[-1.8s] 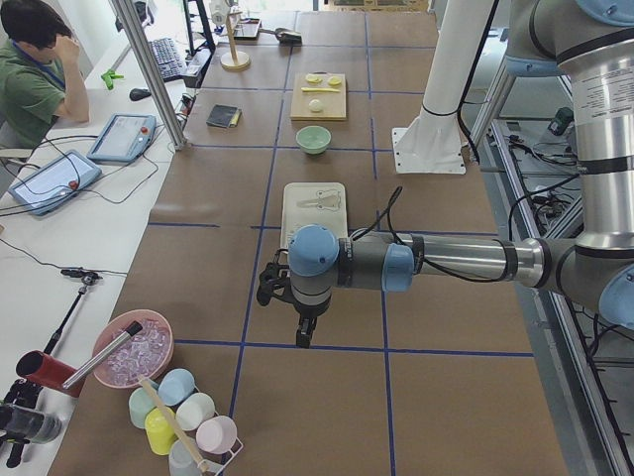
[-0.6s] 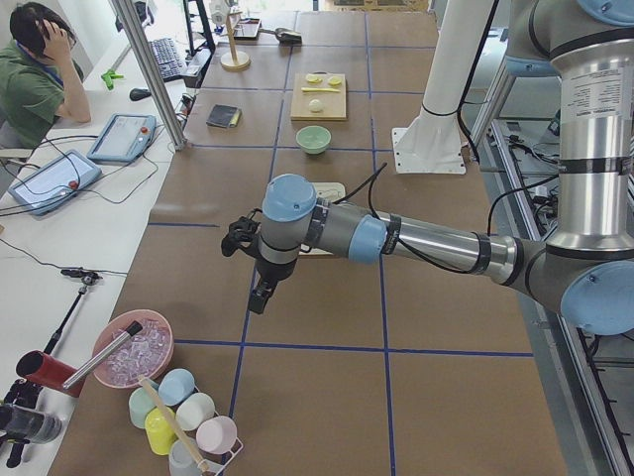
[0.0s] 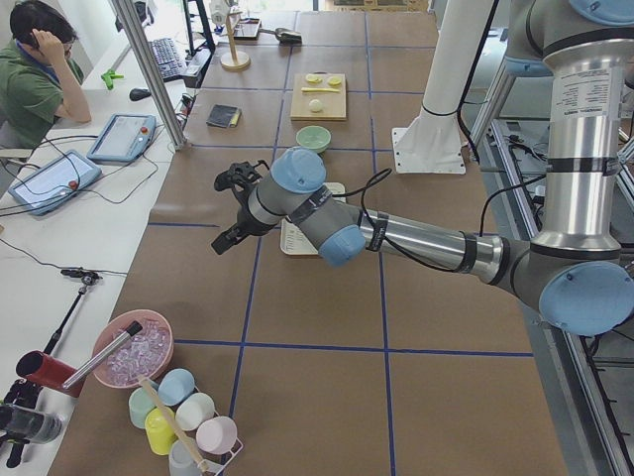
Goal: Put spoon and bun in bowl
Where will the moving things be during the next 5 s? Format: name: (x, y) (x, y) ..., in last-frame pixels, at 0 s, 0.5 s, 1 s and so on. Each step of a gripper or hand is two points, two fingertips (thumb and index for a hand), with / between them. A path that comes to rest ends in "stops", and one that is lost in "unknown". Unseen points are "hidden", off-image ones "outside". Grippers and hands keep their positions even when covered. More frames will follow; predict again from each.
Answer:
white spoon: hidden hidden hidden (318, 201) (318, 201) (318, 200) (318, 197) (318, 193) (309, 172) (301, 150) (304, 148)
person's hand: (38, 46)/(32, 30) (45, 48)/(40, 34) (52, 50)/(49, 38) (56, 50)/(54, 40) (52, 45)/(49, 33) (48, 41)/(45, 27) (46, 41)/(41, 25) (44, 41)/(38, 24) (41, 41)/(35, 23) (41, 42)/(35, 25) (45, 44)/(39, 31)
robot's left gripper: (220, 250)/(249, 232) (245, 214)/(267, 195) (283, 204)/(294, 184) (304, 200)/(306, 182) (310, 205)/(311, 191) (313, 209)/(314, 195) (314, 211)/(315, 198) (314, 203)/(314, 199) (309, 178)/(309, 174) (293, 145)/(291, 142) (298, 139)/(295, 135)

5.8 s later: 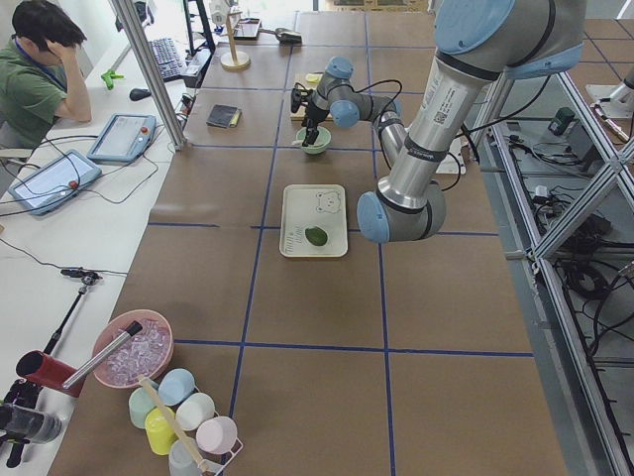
round white bun: hidden hidden hidden (315, 105) (315, 105) (315, 105) (315, 105) (315, 105) (316, 116) (316, 128) (317, 141)
person's hand: (51, 48)/(46, 41) (57, 45)/(54, 37) (64, 42)/(62, 33) (70, 39)/(71, 29) (64, 40)/(65, 28) (57, 42)/(58, 27) (50, 44)/(51, 27) (47, 44)/(44, 32) (44, 44)/(41, 33) (41, 44)/(39, 33) (39, 44)/(37, 33)
robot's left gripper: (304, 147)/(304, 129) (260, 178)/(275, 162) (239, 260)/(258, 237) (271, 344)/(285, 310) (286, 357)/(297, 320) (286, 355)/(296, 319) (286, 355)/(297, 318) (286, 354)/(296, 317) (286, 354)/(296, 317) (287, 355)/(297, 318) (297, 362)/(306, 324)
robot's right gripper: outside (304, 10)/(300, 4) (299, 35)/(295, 28) (304, 59)/(301, 51) (315, 86)/(312, 76) (322, 108)/(320, 99) (321, 109)/(320, 106) (315, 110)/(315, 108) (320, 123)/(319, 121) (318, 123)/(317, 116) (292, 86)/(289, 74)

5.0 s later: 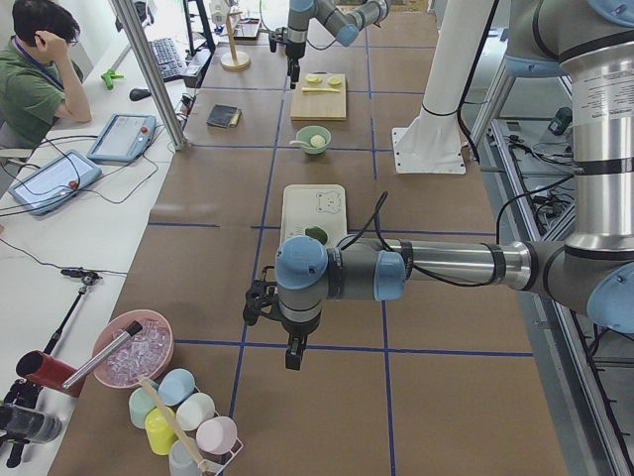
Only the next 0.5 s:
robot's right gripper: (293, 88)/(290, 76) (285, 32)/(280, 22)

